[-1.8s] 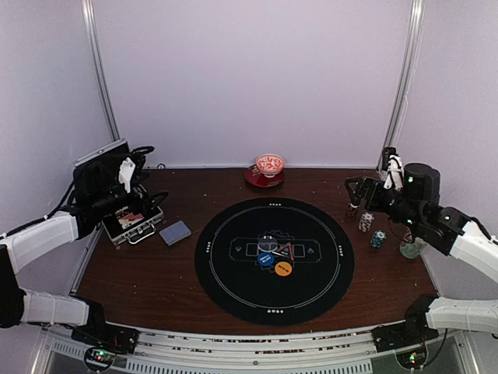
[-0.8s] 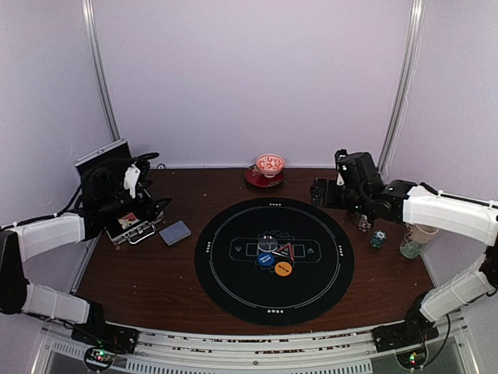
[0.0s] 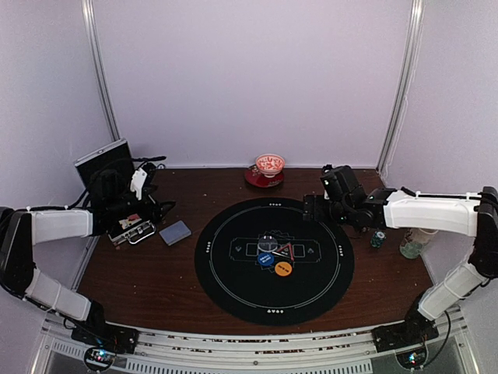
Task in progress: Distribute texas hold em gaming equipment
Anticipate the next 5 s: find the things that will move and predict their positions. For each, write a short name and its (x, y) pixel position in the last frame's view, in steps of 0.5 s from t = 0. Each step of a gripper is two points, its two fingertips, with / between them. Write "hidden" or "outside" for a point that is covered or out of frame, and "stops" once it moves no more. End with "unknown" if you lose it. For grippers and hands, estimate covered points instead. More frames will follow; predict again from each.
clear round dealer button: (268, 244) (268, 244) hidden hidden hidden hidden hidden hidden hidden (209, 248) (209, 248)
right gripper: (304, 221)/(304, 204) (274, 249)/(268, 234) (263, 258)/(256, 242) (261, 261)/(255, 245) (263, 260)/(257, 245) (262, 259)/(258, 248) (242, 253)/(237, 243) (216, 259)/(211, 248) (214, 262)/(207, 248) (219, 265)/(211, 248) (225, 266)/(216, 249)

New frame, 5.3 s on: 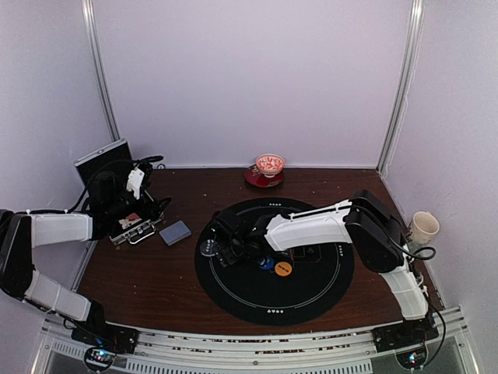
right gripper: (223, 266)/(215, 249) (222, 265)/(214, 248) (220, 264)/(213, 247) (241, 274)/(231, 255) (260, 281)/(250, 261) (264, 277)/(255, 259) (268, 272)/(262, 260) (266, 271)/(260, 259) (253, 248)/(249, 238) (259, 225)/(257, 216) (268, 214)/(266, 204)

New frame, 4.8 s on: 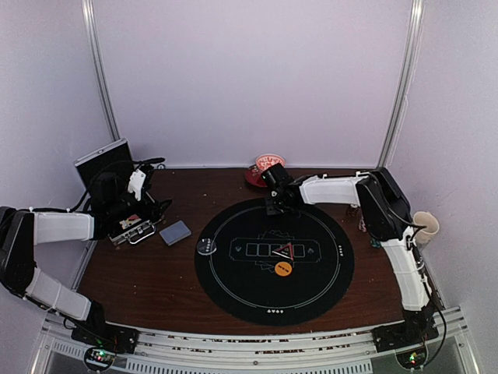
right gripper: (268, 215)/(267, 206) (267, 212)/(266, 203) (267, 210)/(265, 201) (263, 210)/(263, 198) (264, 208)/(263, 194) (277, 275)/(272, 257) (277, 280)/(273, 264) (278, 285)/(274, 270) (278, 292)/(274, 278) (277, 309)/(273, 295) (279, 326)/(273, 312)

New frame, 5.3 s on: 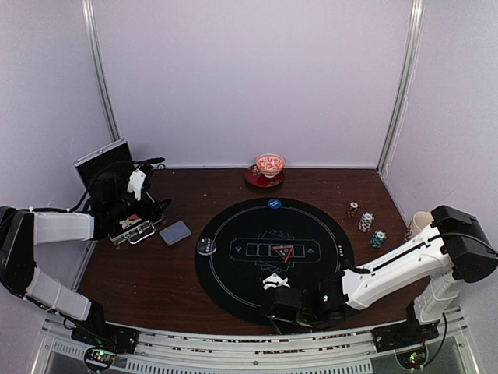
red and black triangular all-in marker: (284, 252) (284, 252) (284, 252) hidden hidden hidden (298, 248) (298, 248) hidden hidden hidden
right gripper: (280, 334)/(274, 320) (281, 338)/(273, 325) (272, 341)/(265, 327) (270, 312)/(264, 297) (271, 279)/(267, 263) (280, 262)/(277, 246) (291, 249)/(290, 233) (287, 253)/(285, 235) (291, 256)/(289, 241) (296, 249)/(294, 237) (300, 233)/(299, 221)

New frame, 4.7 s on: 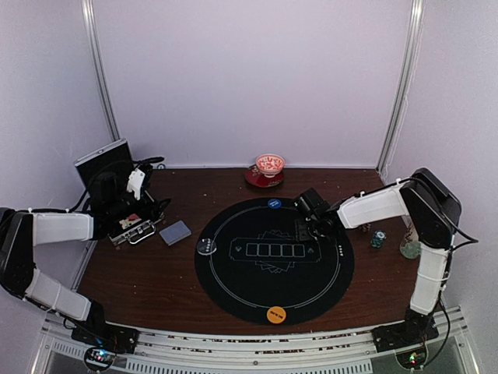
right gripper: (298, 241)/(296, 229) (301, 226)/(301, 214) (311, 208)/(313, 192) (343, 230)/(345, 215) (346, 221)/(350, 207) (350, 217)/(356, 205) stops

